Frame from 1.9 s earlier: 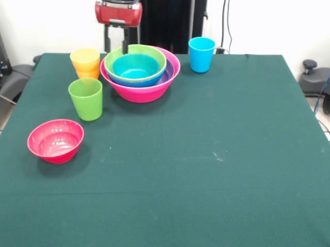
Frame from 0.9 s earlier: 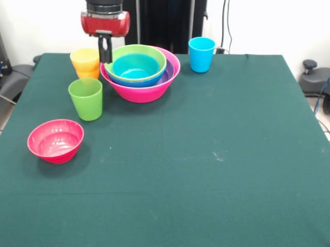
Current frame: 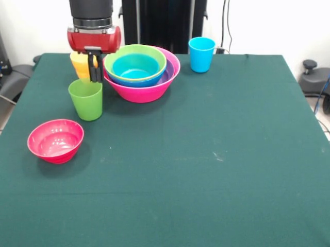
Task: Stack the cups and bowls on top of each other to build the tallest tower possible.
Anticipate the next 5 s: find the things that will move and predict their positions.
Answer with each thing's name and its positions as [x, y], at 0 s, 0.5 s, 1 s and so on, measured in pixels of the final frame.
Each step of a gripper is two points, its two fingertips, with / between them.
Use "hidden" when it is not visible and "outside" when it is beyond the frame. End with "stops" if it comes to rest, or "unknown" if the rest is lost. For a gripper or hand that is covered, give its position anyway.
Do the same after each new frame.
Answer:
small pinkish-red bowl: [56, 141] [56, 141] [56, 141] [56, 141] [56, 141] [56, 141] [56, 141] [56, 141] [58, 141] [64, 137] [64, 138]
gripper: [100, 82]/[100, 82] [97, 88]/[97, 88] [87, 100]/[87, 100] [69, 119]/[69, 119] [66, 138]/[46, 138] [63, 143]/[43, 143] [68, 144]/[48, 144] [73, 144]/[53, 144] [79, 148]/[60, 148] [94, 152]/[76, 153] [95, 153]/[77, 154]

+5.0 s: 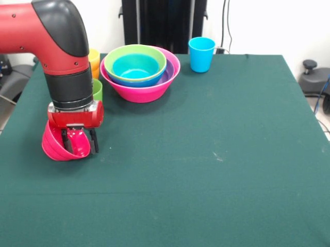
small pinkish-red bowl: [64, 138] [64, 138] [64, 139] [65, 139] [62, 139] [42, 148] [26, 111] [27, 93] [37, 96] [64, 84] [75, 52]
gripper: [95, 153]/[77, 154] [92, 154]/[80, 154] [92, 154]/[80, 155] [96, 154]/[78, 155] [90, 154]/[77, 154] [71, 143]/[71, 143] [47, 99]/[47, 99] [47, 76]/[47, 76] [60, 81]/[60, 81] [90, 68]/[90, 68] [97, 33]/[97, 33]

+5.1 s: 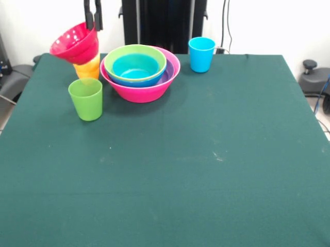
small pinkish-red bowl: [76, 45] [87, 46] [101, 42] [103, 36] [115, 36] [137, 67] stops
gripper: [97, 31]/[97, 31] [109, 30]/[109, 30] [122, 27]/[122, 27] [125, 22]/[125, 22] [137, 22]/[137, 22] [145, 21]/[128, 19] [132, 18]/[115, 16] [125, 16]/[107, 14] [127, 21]/[107, 20] [115, 26]/[95, 26] [106, 29]/[84, 29]

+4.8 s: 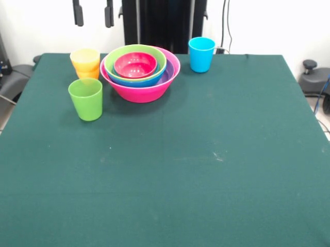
green cup: [87, 99] [87, 99] [87, 99] [87, 99] [87, 99] [88, 98] [87, 100] [82, 97] [68, 67] [60, 30] [76, 19]
gripper: [108, 26]/[86, 25] [104, 39]/[81, 38] [105, 48]/[82, 48] [104, 69]/[84, 69] [108, 87]/[90, 88] [118, 94]/[101, 95] [109, 97]/[108, 97] [102, 96]/[102, 96] [85, 69]/[85, 69] [74, 26]/[74, 26] [99, 14]/[99, 14]

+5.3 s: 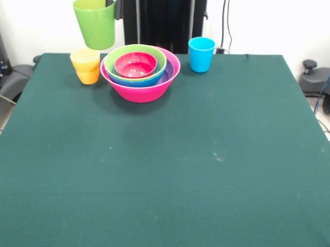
green cup: [95, 22] [96, 22] [96, 24] [101, 22] [108, 20] [115, 19] [142, 61] [140, 59] [136, 60] stops
gripper: [115, 18]/[115, 18] [117, 19]/[117, 19] [112, 21]/[112, 21] [121, 20]/[121, 20] [124, 17]/[124, 17] [135, 18]/[135, 18] [155, 27]/[139, 25] [132, 18]/[114, 14] outside outside outside

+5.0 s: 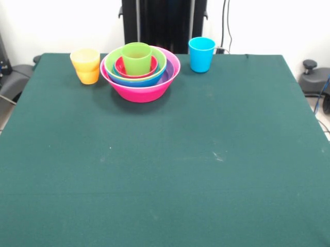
gripper: outside outside outside outside outside [254, 66]/[223, 68] [218, 89]/[190, 89] [208, 68]/[180, 67] [211, 9]/[183, 6] [214, 2]/outside [201, 8]/[176, 5]

